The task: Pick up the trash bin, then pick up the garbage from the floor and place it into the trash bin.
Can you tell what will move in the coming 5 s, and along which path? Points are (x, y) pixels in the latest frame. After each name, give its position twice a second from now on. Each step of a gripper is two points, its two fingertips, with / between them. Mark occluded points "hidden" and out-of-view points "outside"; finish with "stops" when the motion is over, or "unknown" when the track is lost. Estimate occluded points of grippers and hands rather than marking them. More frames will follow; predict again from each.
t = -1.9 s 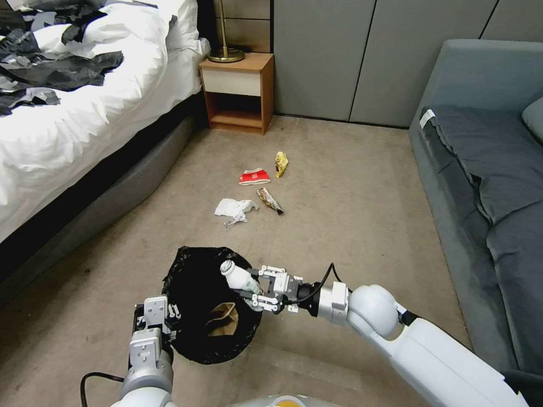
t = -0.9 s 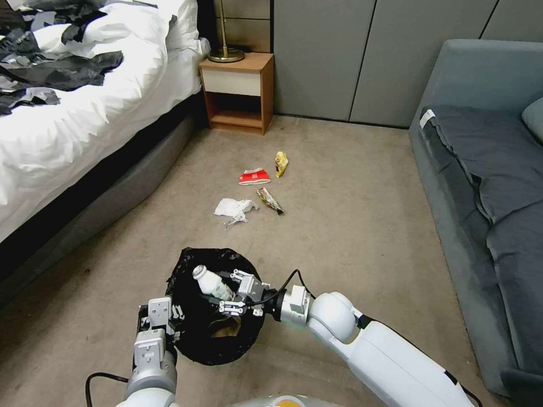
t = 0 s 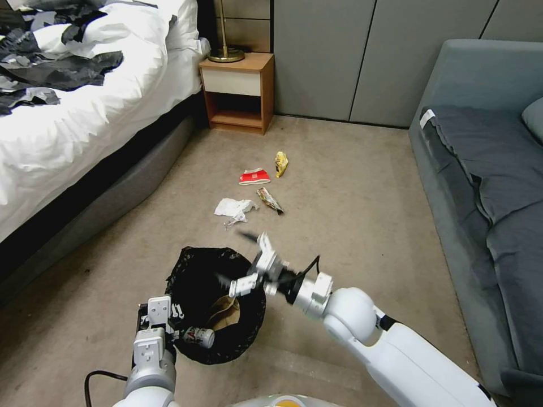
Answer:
long foil snack wrapper: (270, 201) (270, 201) (270, 201) (270, 204) (270, 212) (270, 232) (270, 248) stops
white tissue: (234, 208) (234, 208) (234, 208) (234, 211) (233, 219) (231, 240) (231, 256) stops
robot's right gripper: (239, 225)/(211, 263) (312, 193)/(271, 213) (342, 217)/(301, 232) (351, 216)/(312, 231) (353, 215)/(313, 229) (351, 215)/(312, 229) (348, 216)/(309, 231) (338, 210)/(302, 226) (303, 214)/(276, 231) (279, 234)/(260, 256) (283, 245)/(266, 265)

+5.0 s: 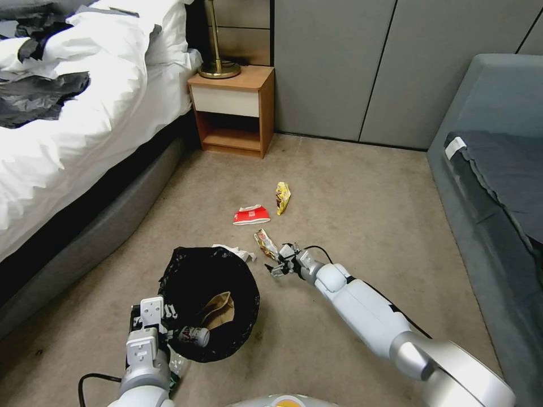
long foil snack wrapper: (270, 248) (270, 248) (270, 248) (270, 248) (270, 247) (270, 245) (272, 215) (255, 192) (230, 218) (223, 254) (216, 290)
robot's right gripper: (283, 245)/(266, 265) (283, 247)/(263, 260) (285, 248)/(264, 260) (285, 251)/(272, 259) (281, 255)/(278, 257) (282, 255)/(282, 255) (286, 227)/(286, 227) (274, 197)/(274, 197) (250, 251)/(250, 252) (243, 300)/(243, 300) (234, 303)/(232, 307)

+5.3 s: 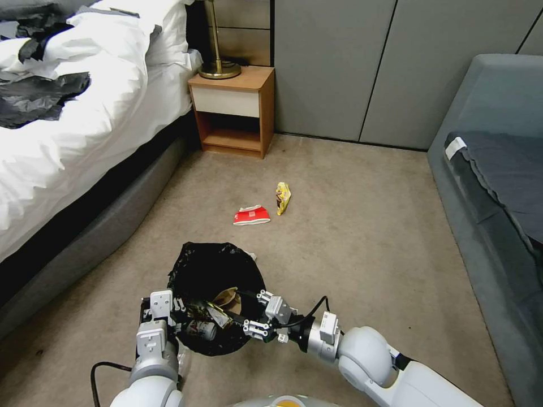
black-lined trash bin: (216, 298) (215, 300) (214, 301) (210, 299) (208, 297) (210, 297) (210, 298) (210, 298) (210, 297) (207, 295) (196, 288)
small white bottle: (199, 329) (197, 331) (195, 332) (192, 330) (191, 327) (192, 328) (193, 328) (193, 328) (193, 327) (190, 325) (182, 320)
long foil snack wrapper: (211, 312) (207, 313) (202, 315) (199, 312) (199, 310) (201, 311) (201, 311) (201, 311) (201, 311) (198, 308) (189, 302)
white tissue: (231, 256) (231, 256) (231, 256) (231, 256) (231, 256) (230, 262) hidden hidden hidden hidden (221, 309)
robot's left gripper: (170, 287)/(171, 286) (171, 287)/(172, 286) (168, 289)/(169, 289) (162, 287)/(163, 287) (161, 285)/(162, 285) (164, 286)/(165, 285) (164, 286)/(165, 286) (164, 286)/(165, 286) (164, 285)/(165, 285) (161, 284)/(162, 284) (146, 280)/(147, 279)
robot's right gripper: (237, 294)/(227, 311) (248, 276)/(226, 316) (289, 202)/(251, 237) (365, 208)/(322, 222) (372, 215)/(332, 227) (375, 212)/(334, 224) (374, 212)/(333, 223) (371, 211)/(331, 224) (368, 209)/(328, 223) (356, 207)/(317, 223) (334, 212)/(299, 231)

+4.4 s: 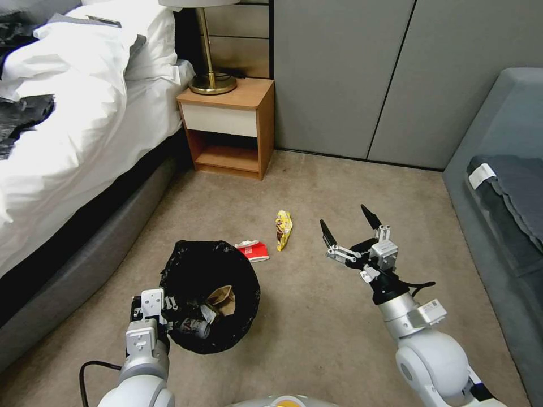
black-lined trash bin: (210, 297) (195, 287) (199, 289) (199, 290) stops
small white bottle: (192, 326) (181, 320) (185, 321) (186, 322) stops
long foil snack wrapper: (200, 309) (188, 302) (193, 304) (193, 304) stops
clear plastic wrapper: hidden hidden (220, 337) (235, 329) (261, 326) (287, 323) (298, 322) stops
white tissue: hidden (221, 309) (221, 309) (237, 306) (265, 303) (294, 299) (305, 298) stops
robot's left gripper: (163, 285)/(164, 285) (146, 279)/(147, 279) (150, 280)/(151, 280) (151, 280)/(152, 280) (151, 280)/(152, 279) (152, 279)/(153, 279) (151, 281)/(153, 280) stops
robot's right gripper: (361, 207)/(322, 222) (336, 211)/(300, 230) (337, 213)/(301, 232) (338, 214)/(302, 233) (338, 215)/(302, 234) (331, 231)/(299, 253) (323, 257)/(300, 282) (319, 272)/(303, 301) (310, 290)/(298, 322) (307, 297)/(295, 328) (295, 304)/(285, 333)

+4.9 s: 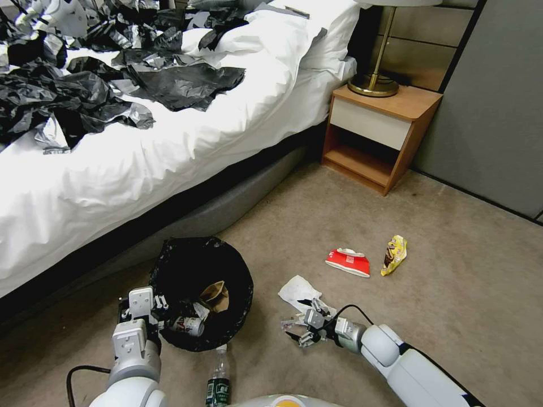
small white bottle: (187, 326) (187, 326) (187, 325) (187, 324) (189, 325) (192, 327) (193, 326) stops
clear plastic wrapper: (298, 322) (298, 322) (301, 322) (303, 313) (294, 275) (271, 244) (245, 262) (219, 279) (203, 296) (194, 310) (194, 311)
robot's left gripper: (153, 284)/(154, 284) (153, 285)/(154, 285) (152, 285)/(154, 285) (153, 284)/(154, 284) (154, 284)/(155, 284) (164, 288)/(165, 288) stops
robot's right gripper: (298, 302)/(287, 333) (290, 313)/(282, 334) (290, 325)/(289, 328) (294, 321)/(294, 321) (284, 271)/(284, 271) (249, 214)/(249, 214) (210, 246)/(210, 247) (211, 282)/(211, 282) (213, 276)/(203, 302) (221, 259)/(201, 308) (229, 216)/(203, 265)

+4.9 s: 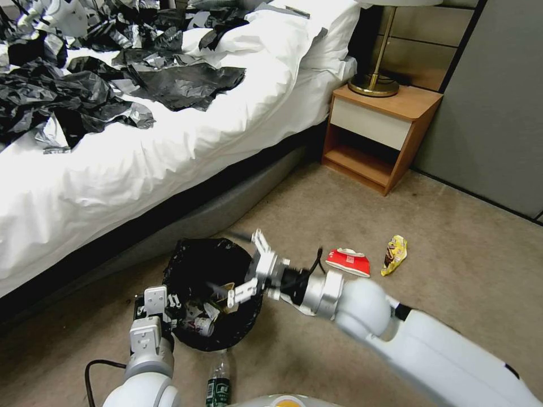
robot's right gripper: (226, 232)/(203, 281) (295, 166)/(256, 200) (334, 230)/(294, 251) (335, 228)/(297, 248) (327, 221)/(300, 247) (316, 253)/(300, 281) (313, 275)/(297, 301) (305, 288)/(288, 312) (312, 296)/(295, 317) (315, 296)/(301, 312) (315, 295)/(308, 303)

